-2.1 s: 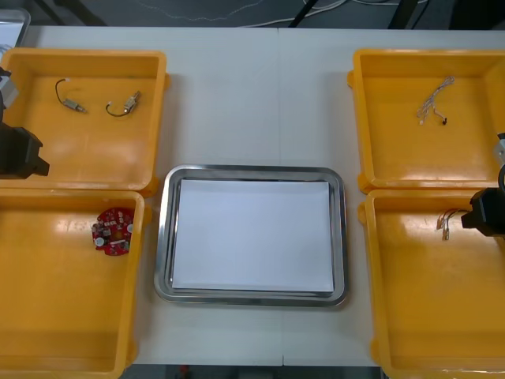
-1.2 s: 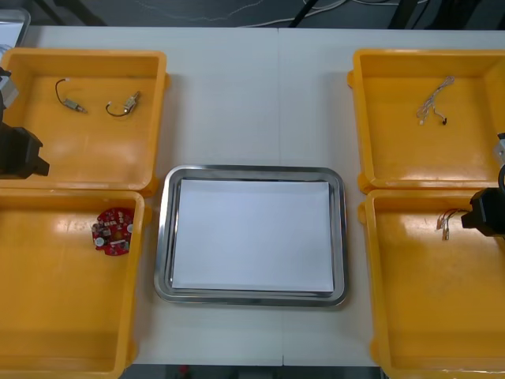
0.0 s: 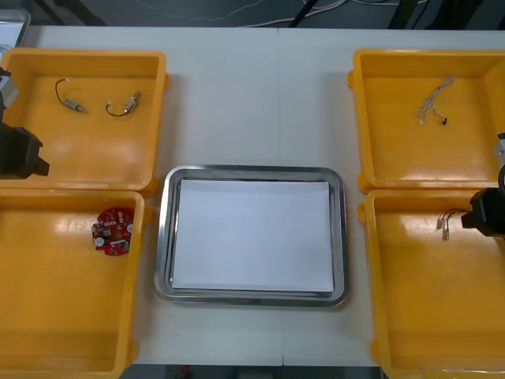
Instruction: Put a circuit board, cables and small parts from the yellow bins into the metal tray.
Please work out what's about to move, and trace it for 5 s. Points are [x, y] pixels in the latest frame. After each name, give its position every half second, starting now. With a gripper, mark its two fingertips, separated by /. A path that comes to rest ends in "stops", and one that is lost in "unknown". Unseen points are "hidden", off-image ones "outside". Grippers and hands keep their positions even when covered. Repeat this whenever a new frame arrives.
robot's left gripper: [45, 170]/[14, 171] [45, 170]/[14, 171] [45, 170]/[14, 171] [46, 184]/[15, 186] [46, 189]/[15, 191] [34, 206]/[2, 209] [65, 210]/[36, 217] [80, 210]/[53, 218] [88, 220]/[62, 228] [102, 229]/[76, 236] [109, 233]/[84, 239]
robot's right gripper: [464, 223]/[493, 224] [464, 223]/[493, 224] [464, 223]/[493, 224] [464, 223]/[493, 224] [468, 223]/[498, 224] [469, 220]/[500, 232] [461, 210]/[484, 230] [452, 218]/[471, 239] [442, 216]/[460, 238] [436, 219]/[453, 241] [435, 221]/[451, 242]

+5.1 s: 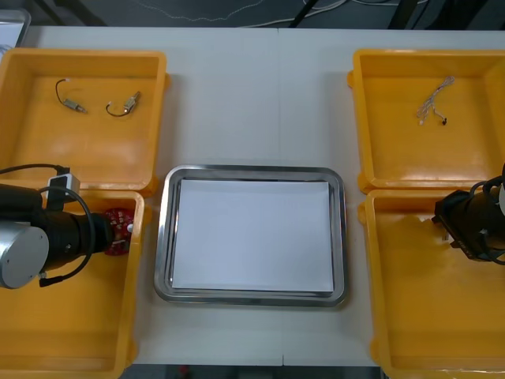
red circuit board: [115, 231] [115, 231] [115, 231] [115, 232] [114, 232] [114, 232] [114, 232] [104, 237] [94, 242] [76, 254] [58, 265]
multicolored wire harness: [474, 224] [474, 224] hidden hidden hidden [469, 241] [466, 255] [465, 266] [464, 277] stops
robot's left gripper: [111, 233]/[87, 239] [111, 235]/[87, 241] [112, 239]/[88, 244] [110, 248]/[86, 254] [111, 247]/[86, 253] [112, 240]/[87, 246] [104, 242]/[96, 244] [97, 245]/[89, 247] [83, 251]/[75, 251] [49, 271]/[40, 272] [37, 277]/[28, 278]
robot's right gripper: [435, 221]/[451, 242] [435, 225]/[451, 246] [441, 233]/[446, 240] [444, 241]/[445, 242] [450, 248]/[451, 248] [443, 243]/[444, 244] [442, 264]/[442, 265] [434, 291]/[435, 291] [424, 290]/[438, 307] [422, 276]/[443, 301] [445, 255]/[464, 281]

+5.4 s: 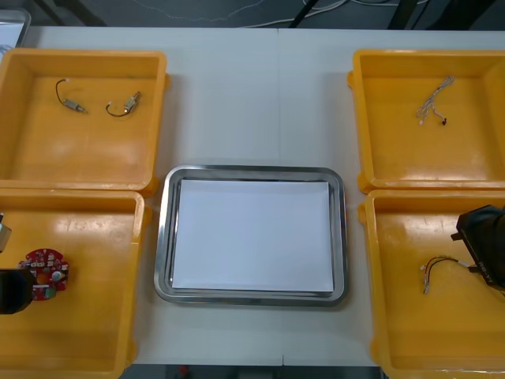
multicolored wire harness: [466, 276] [466, 276] [466, 276] [466, 276] [466, 276] [466, 277] [467, 280] [467, 283] [469, 278] [472, 257] [465, 243]
robot's left gripper: [29, 284]/[20, 284] [28, 280]/[19, 281] [33, 285]/[22, 285] [39, 295]/[14, 296] [36, 289]/[10, 289] [53, 282]/[30, 281] [55, 281]/[32, 281] [53, 289]/[31, 289] [64, 294]/[42, 293] [60, 293]/[39, 293] [56, 294]/[39, 293]
robot's right gripper: [454, 239]/[469, 267] [468, 240]/[473, 268] [470, 239]/[472, 265] [467, 241]/[470, 267] [463, 246]/[465, 272] [454, 250]/[456, 275] [456, 264]/[456, 265] [454, 270]/[454, 271] [460, 268]/[461, 269] [463, 246]/[464, 247] [459, 234]/[459, 234]

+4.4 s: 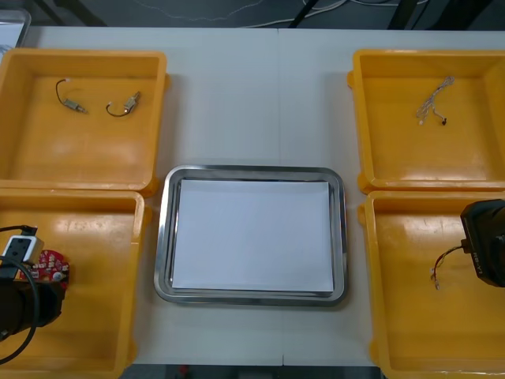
red circuit board: [45, 275] [45, 275] [40, 275] [37, 269] [35, 264] [36, 249] [69, 223] [103, 216] [127, 225] [164, 218] [180, 229]
multicolored wire harness: [473, 261] [468, 242] [453, 246] [456, 255] [460, 263] [443, 263] [421, 253] stops
robot's left gripper: [61, 294]/[39, 293] [57, 293]/[39, 293] [48, 294]/[45, 294] [50, 292]/[47, 292] [40, 285]/[37, 285] [46, 269]/[42, 269] [81, 242]/[78, 242] [119, 233]/[116, 233] [143, 242]/[140, 242] [178, 234]/[175, 235] [197, 251]/[194, 251]
robot's right gripper: [465, 247]/[465, 247] [462, 234]/[463, 235] [445, 240]/[445, 241] [448, 246]/[449, 246] [451, 266]/[451, 266] [438, 270]/[439, 270] [417, 260]/[417, 260] [414, 256]/[415, 256] stops

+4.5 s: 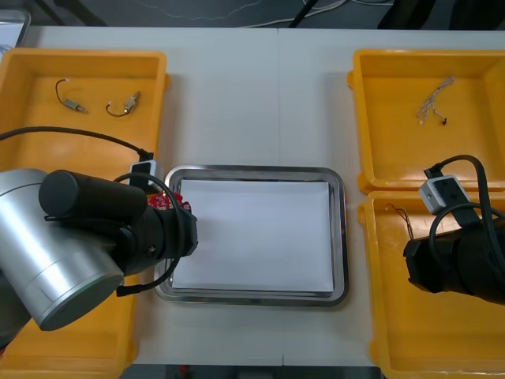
red circuit board: [164, 218] [180, 229] [195, 239] [197, 249] [197, 257] [200, 258] stops
robot's left gripper: [178, 234]/[175, 235] [197, 251]/[194, 251] [207, 255]/[204, 255] [200, 270]/[197, 271] [201, 272]/[199, 272] [212, 278]/[209, 279] [206, 272]/[203, 273] [213, 272]/[202, 273] [220, 270]/[193, 271] [217, 249]/[190, 253] [179, 210]/[152, 218]

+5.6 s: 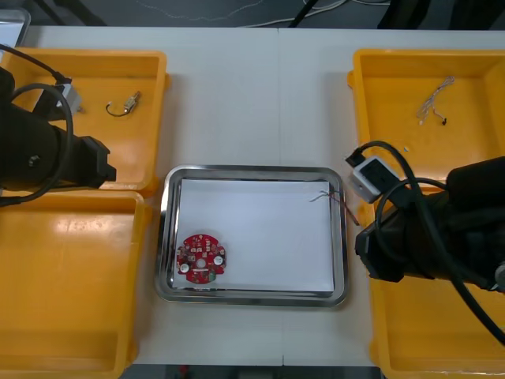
multicolored wire harness: [365, 230] [314, 241] [300, 247] [286, 254] [275, 259] stops
robot's left gripper: [114, 176]/[86, 179] [78, 166]/[50, 171] [70, 143]/[43, 147] [53, 121]/[26, 128] [46, 104]/[19, 112] [68, 93]/[46, 102] [72, 90]/[54, 103] [74, 93]/[57, 107] [75, 99]/[57, 113] [78, 101]/[60, 114] [74, 107]/[69, 110]
robot's right gripper: [366, 237]/[367, 237] [318, 248]/[318, 247] [309, 254]/[310, 253] [289, 266]/[289, 265] [280, 277]/[280, 276] [277, 287]/[283, 263] [289, 271]/[298, 245] [314, 225]/[329, 201] [360, 177]/[384, 162] [408, 147]/[438, 148] [452, 147]/[484, 153]

